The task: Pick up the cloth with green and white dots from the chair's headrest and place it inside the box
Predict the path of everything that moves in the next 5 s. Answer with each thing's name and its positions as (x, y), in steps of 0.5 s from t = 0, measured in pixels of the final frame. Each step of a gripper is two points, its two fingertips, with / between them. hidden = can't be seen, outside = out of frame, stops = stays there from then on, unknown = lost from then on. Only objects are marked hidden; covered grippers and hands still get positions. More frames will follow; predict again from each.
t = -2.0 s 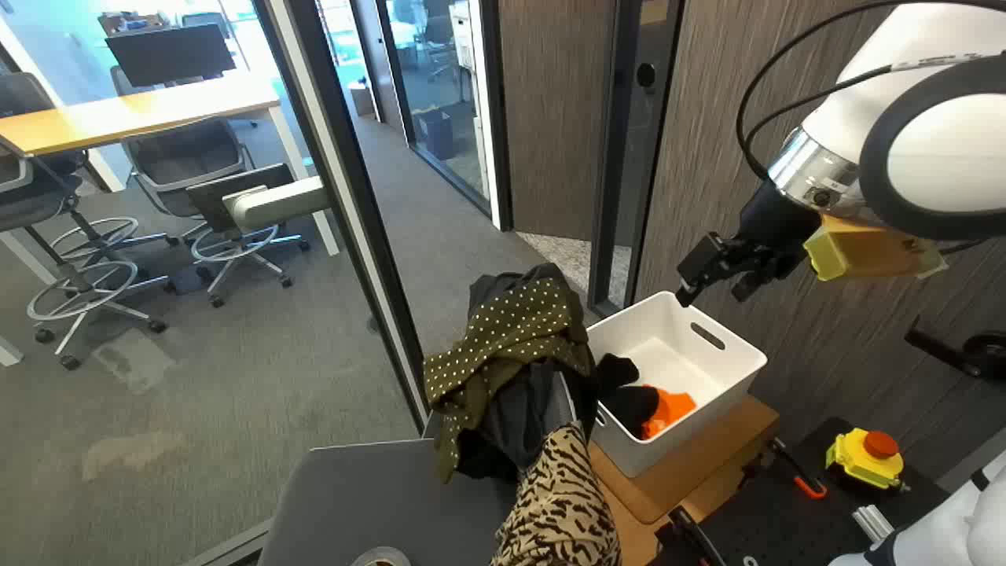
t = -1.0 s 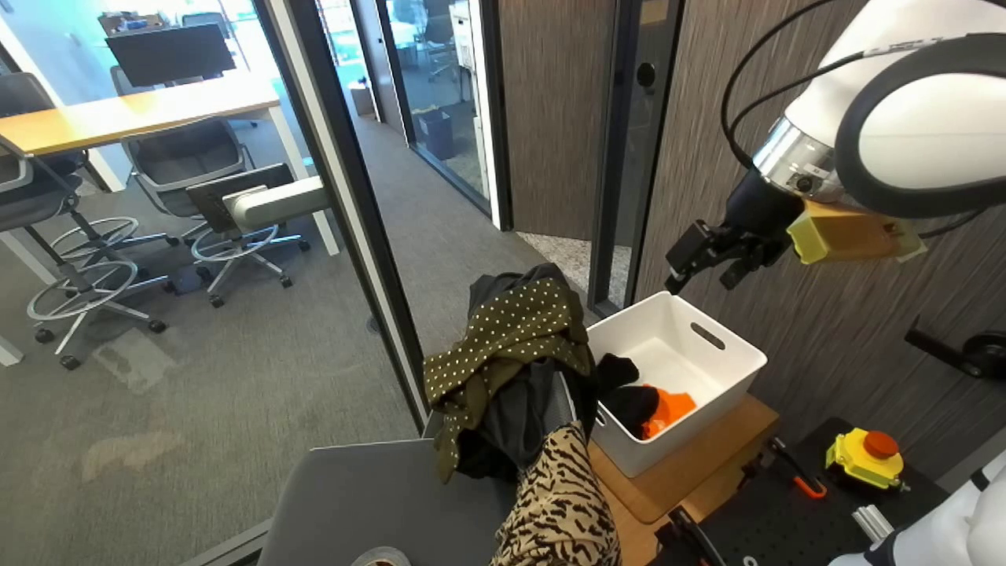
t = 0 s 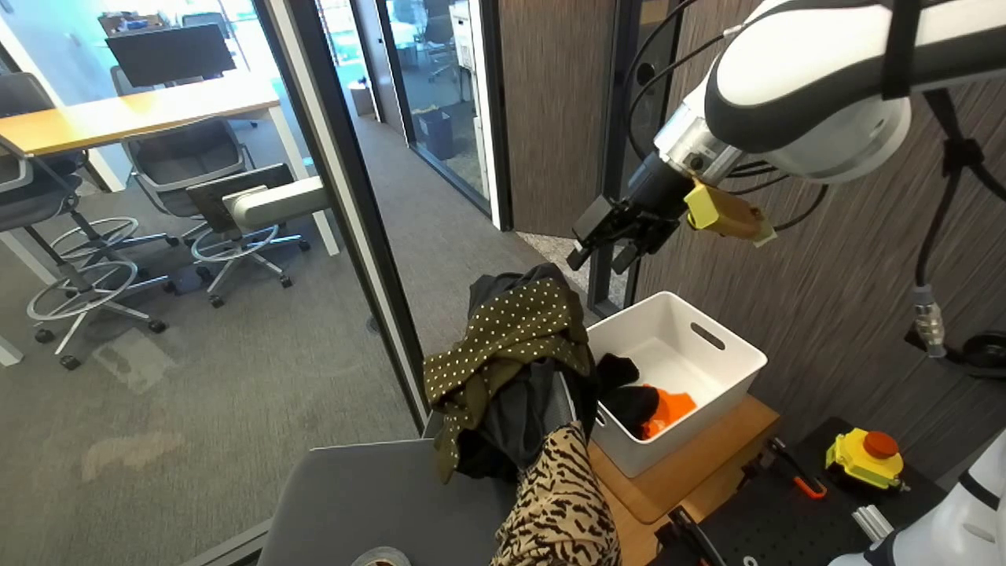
green cloth with white dots: (501, 352) (501, 352) (501, 353) (501, 354) (501, 355) (501, 355) (500, 354) (498, 352) (497, 342) (514, 315) (583, 282)
gripper: (615, 270)/(574, 268) (584, 286)/(544, 284) (569, 316)/(528, 318) (568, 315)/(526, 317) (570, 314)/(527, 315) (570, 315)/(528, 316) (559, 321)/(534, 322) (545, 317)/(540, 317) (547, 313)/(540, 314) (569, 262)/(563, 261) (643, 220)/(636, 219)

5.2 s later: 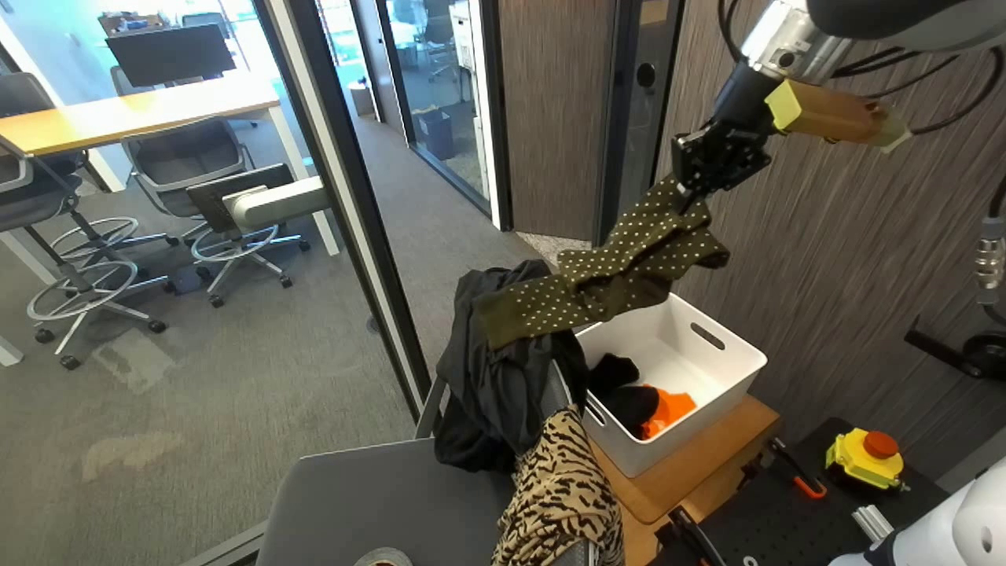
green cloth with white dots: (619, 269) (734, 291) (729, 321) (715, 352) (700, 361) (684, 311) (676, 321) (672, 363) (667, 380) stops
gripper: (685, 211)/(679, 210) (747, 237)/(740, 238) (727, 305)/(721, 306) (724, 335)/(718, 336) (706, 309)/(700, 311) (695, 252)/(689, 254) (693, 270)/(688, 271) (675, 319)/(670, 320) (672, 338)/(659, 339) (678, 334)/(639, 336) (676, 305)/(625, 308)

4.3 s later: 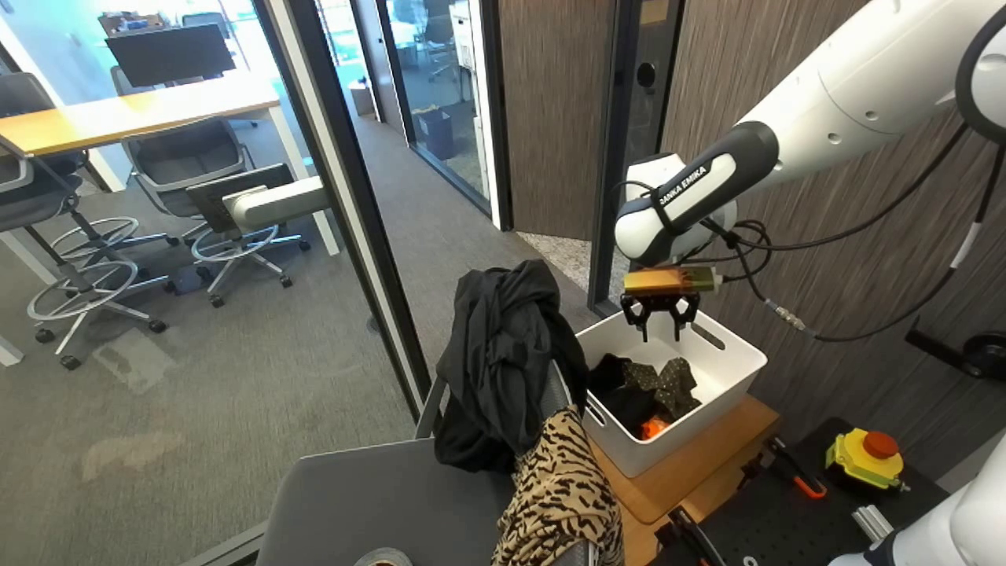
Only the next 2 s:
gripper: (675, 338)/(648, 339) (681, 321)/(633, 324) (668, 294)/(612, 300) (673, 299)/(608, 310) (714, 313)/(644, 323)

